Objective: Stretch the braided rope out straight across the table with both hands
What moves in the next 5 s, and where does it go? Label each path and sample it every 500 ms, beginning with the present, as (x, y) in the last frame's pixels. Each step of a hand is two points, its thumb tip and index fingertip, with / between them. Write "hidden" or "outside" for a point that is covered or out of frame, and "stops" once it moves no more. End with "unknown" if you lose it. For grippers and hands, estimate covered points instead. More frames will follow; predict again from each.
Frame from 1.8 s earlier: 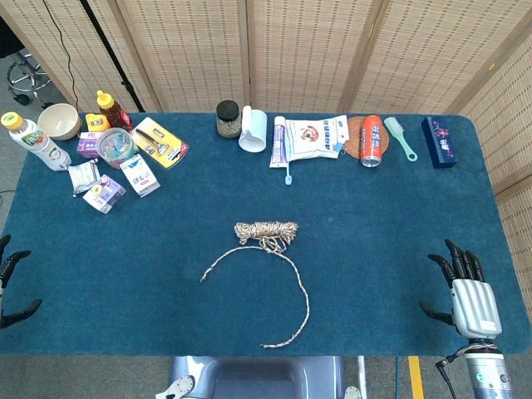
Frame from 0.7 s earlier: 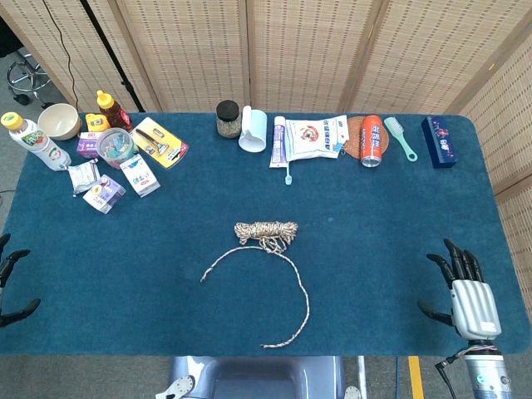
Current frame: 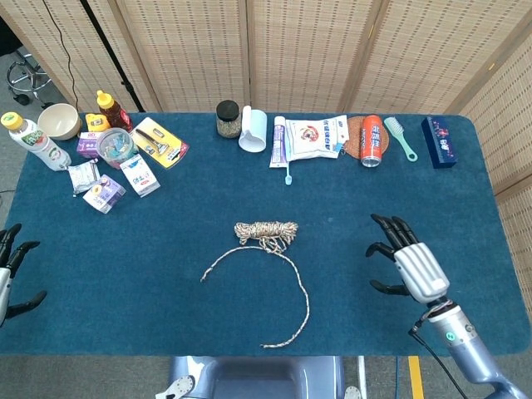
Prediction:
right robot hand: (371, 282)/(367, 255) (331, 290)/(322, 271) (311, 289)/(303, 280) (301, 288)/(295, 283) (302, 295)/(293, 288) (303, 301)/(293, 292) (303, 300)/(296, 293) stops

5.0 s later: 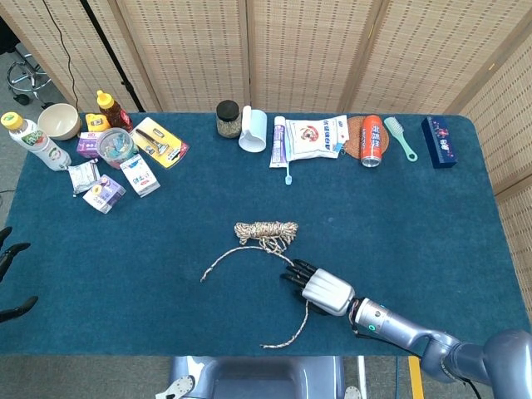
left robot hand: (37, 297)/(31, 244) (37, 297)/(30, 244) (46, 296)/(44, 244) (86, 284)/(101, 244) (135, 271)/(154, 252) (169, 268)/(184, 261) (191, 269)/(204, 264) (201, 270)/(214, 265) (207, 271)/(220, 266) (216, 270)/(229, 266) (224, 269)/(235, 265)
right robot hand: (302, 299)/(297, 294) (301, 299)/(296, 295) (301, 297)/(296, 293) (303, 294)/(299, 289) (307, 292)/(302, 286) (308, 290)/(304, 284) (309, 289)/(305, 283) stops

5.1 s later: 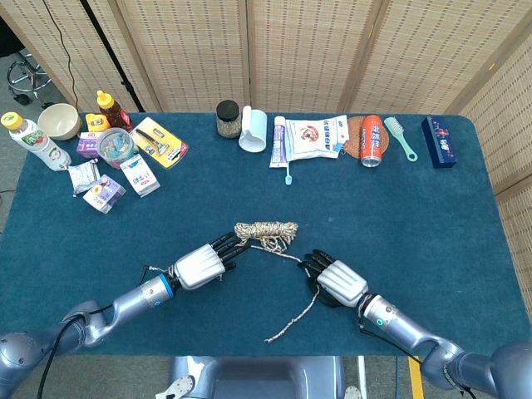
braided rope bundle: (271, 247) (271, 247) (271, 247) (271, 247) (271, 247) (271, 247) (271, 246) (269, 245) (267, 242) stops
left robot hand: (225, 269)/(235, 265) (225, 268)/(232, 265) (225, 267)/(230, 264) (226, 265)/(230, 262) (225, 264)/(230, 261) (224, 262)/(228, 260) (219, 260)/(223, 257) (193, 247)/(198, 241) (166, 235)/(171, 229) (138, 225)/(142, 218) (112, 214)/(115, 205)
right robot hand: (313, 287)/(309, 281) (313, 287)/(309, 281) (313, 287)/(309, 281) (313, 287)/(310, 281) (313, 287)/(310, 281) (314, 287)/(310, 281) (316, 285)/(312, 279) (324, 274)/(321, 268) (337, 262)/(334, 256) (352, 256)/(349, 250) (365, 251)/(362, 243)

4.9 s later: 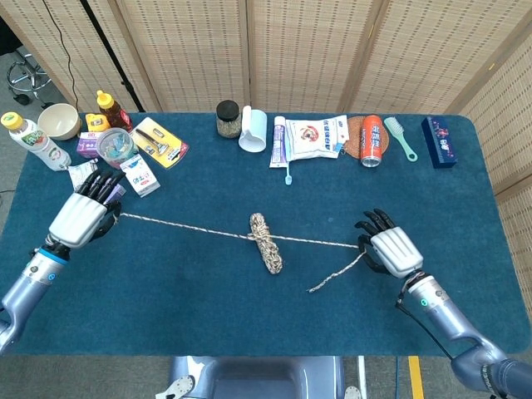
braided rope bundle: (264, 242) (263, 240) (262, 239) (254, 239) (254, 240) (254, 241) (255, 243) stops
left robot hand: (116, 215)/(120, 207) (92, 207)/(96, 198) (67, 203)/(70, 194) (42, 200)/(43, 191) (57, 197)/(59, 188) (83, 196)/(85, 188) (146, 204)/(149, 197) (171, 220)/(182, 198) (153, 230)/(170, 181) (101, 229)/(107, 173) (41, 255)/(32, 195)
right robot hand: (363, 251)/(360, 244) (372, 249)/(370, 242) (383, 248)/(381, 240) (393, 248)/(391, 240) (384, 247)/(382, 239) (372, 247)/(369, 239) (345, 248)/(341, 240) (334, 253)/(324, 231) (346, 261)/(331, 213) (377, 259)/(368, 205) (416, 263)/(415, 217)

